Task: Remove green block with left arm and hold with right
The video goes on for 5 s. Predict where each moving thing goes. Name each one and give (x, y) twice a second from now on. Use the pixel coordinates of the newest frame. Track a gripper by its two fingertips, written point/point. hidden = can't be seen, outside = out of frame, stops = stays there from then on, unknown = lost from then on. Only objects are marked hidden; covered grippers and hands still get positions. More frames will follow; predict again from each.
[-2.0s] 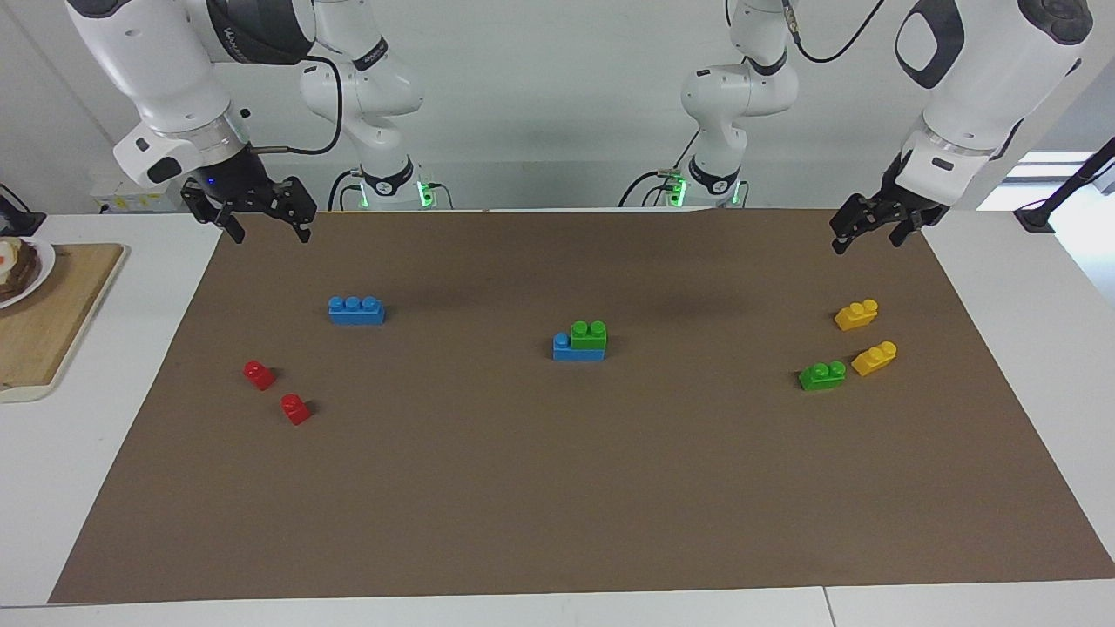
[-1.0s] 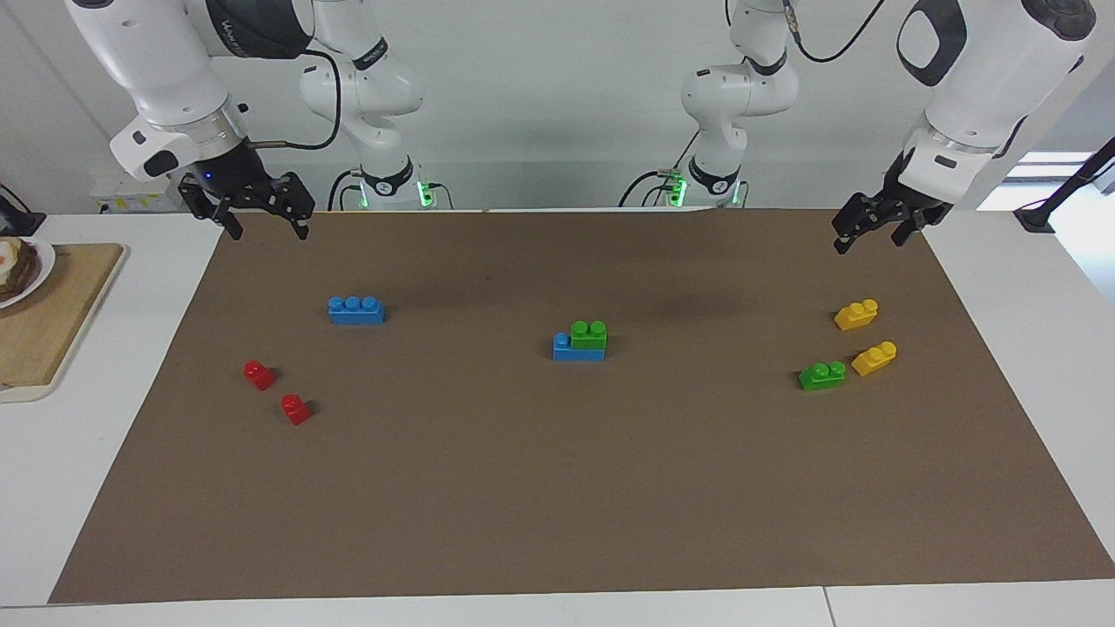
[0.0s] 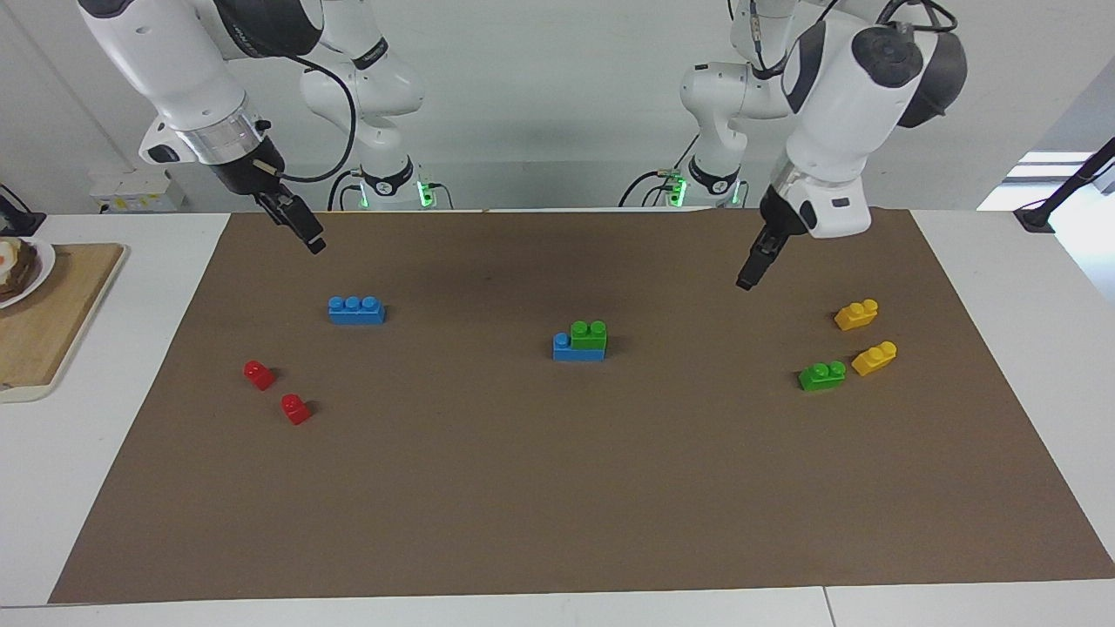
robot's left gripper: (743, 287)/(763, 249) (671, 336)/(667, 291) (641, 336)/(634, 291) (636, 337)/(627, 293) (635, 338)/(625, 294) (620, 335)/(611, 292) (607, 339)/(598, 297) (605, 345)/(596, 303) (606, 347)/(597, 305) (594, 346)/(585, 306) (595, 350)/(585, 310)
robot's right gripper: (286, 222)/(319, 249) (355, 235)/(361, 275) (410, 274)/(409, 318) (450, 289)/(449, 333) (493, 300)/(492, 342) (527, 304)/(524, 345) (550, 318)/(545, 356) (555, 320)/(550, 358) (560, 323)/(555, 361) (564, 329)/(559, 368) (565, 344)/(563, 363)

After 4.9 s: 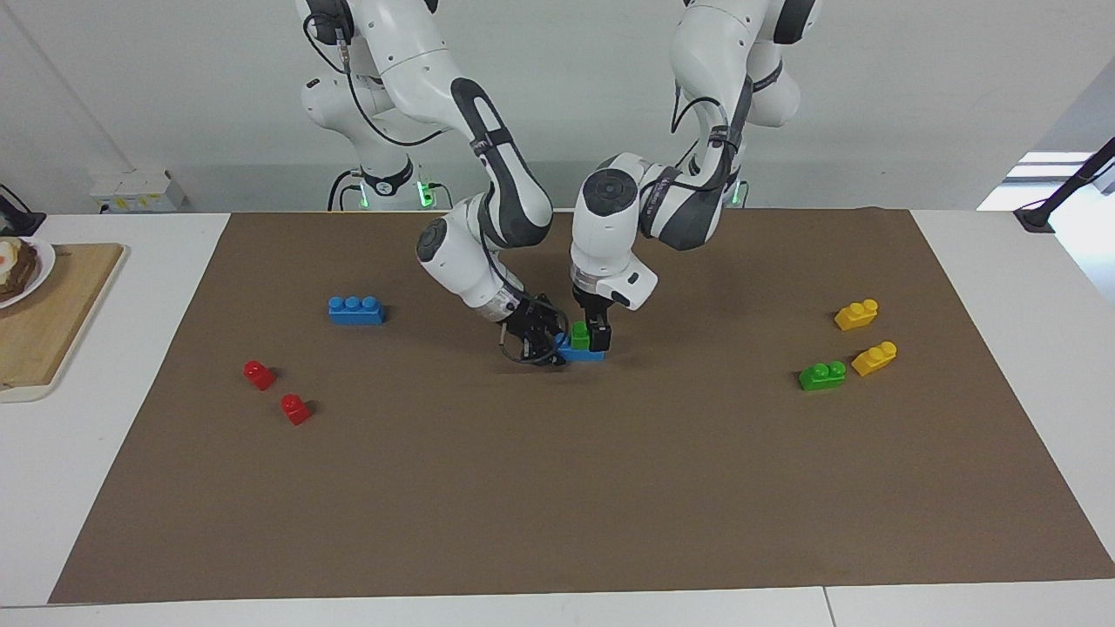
green block: (589, 336) (588, 339) (588, 340) (589, 340) (590, 337) (592, 334) (629, 318) (688, 295) (755, 281) (796, 283) (792, 295)
long blue block: (578, 348) (578, 350) (579, 351) (580, 352) (581, 352) (582, 352) (577, 354) (568, 358) (480, 365) (385, 367) (366, 378)
robot's left gripper: (595, 350)/(585, 310) (594, 354)/(584, 314) (595, 355)/(584, 316) (595, 353)/(587, 322) (597, 347)/(593, 330) (598, 341)/(594, 326) (614, 330)/(613, 314) (690, 303)/(691, 287) (766, 288)/(772, 274) (802, 284)/(817, 278) (788, 299)/(803, 296)
robot's right gripper: (565, 341)/(563, 364) (566, 348)/(564, 362) (567, 348)/(565, 362) (567, 348)/(565, 362) (567, 348)/(566, 362) (568, 348)/(567, 362) (567, 349)/(566, 363) (564, 355)/(562, 369) (468, 365)/(466, 382) (370, 365)/(366, 382) (360, 378)/(357, 395)

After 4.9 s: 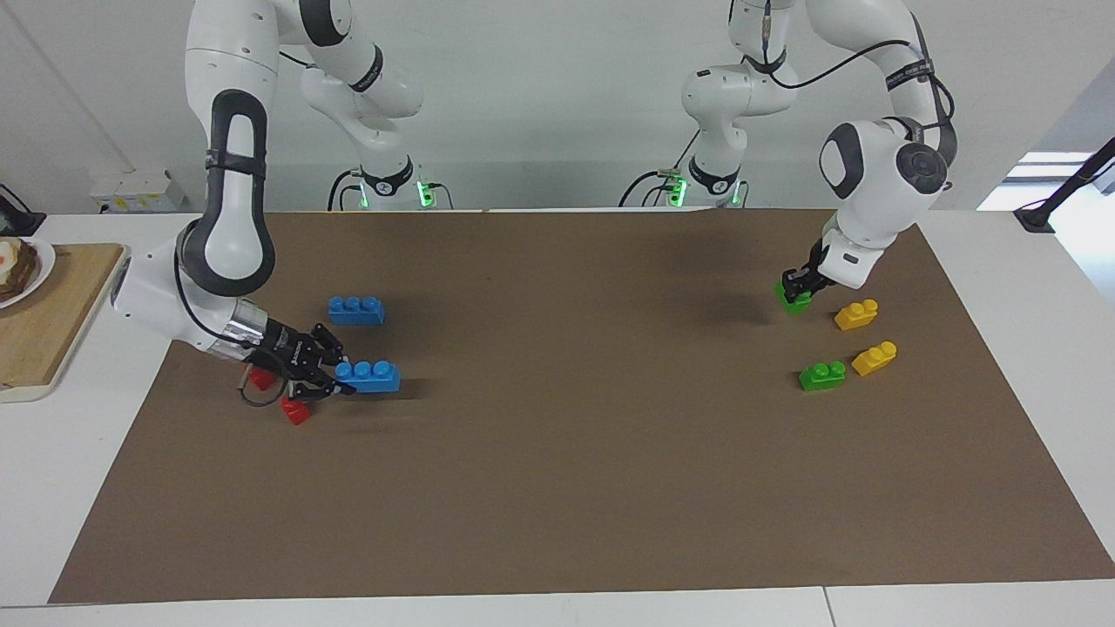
robot's left gripper: (791, 300)/(806, 296) (788, 300)/(803, 298) (789, 314)/(804, 311) (787, 318)/(803, 316) (778, 317)/(819, 312) (802, 296)/(846, 290) (820, 263)/(868, 259) (843, 264)/(895, 260) (839, 269)/(893, 267) (845, 269)/(900, 266) (850, 263)/(906, 260)
robot's right gripper: (358, 374)/(354, 391) (352, 382)/(348, 398) (353, 379)/(349, 394) (359, 369)/(354, 400) (346, 359)/(338, 397) (300, 338)/(298, 379) (289, 282)/(320, 308) (272, 256)/(328, 262) (256, 258)/(317, 261) stops

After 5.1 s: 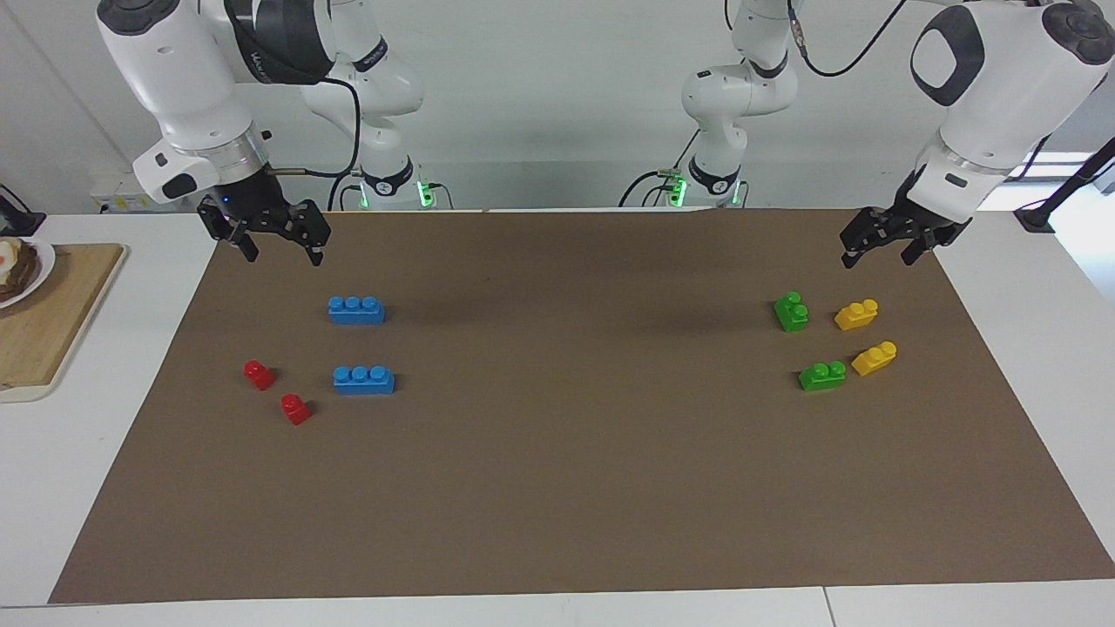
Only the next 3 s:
robot's left gripper: (850, 263)/(906, 259) (852, 259)/(908, 255) (855, 252)/(911, 248) (859, 240)/(916, 237) (854, 240)/(911, 236) (836, 253)/(891, 250) (827, 259)/(881, 256)

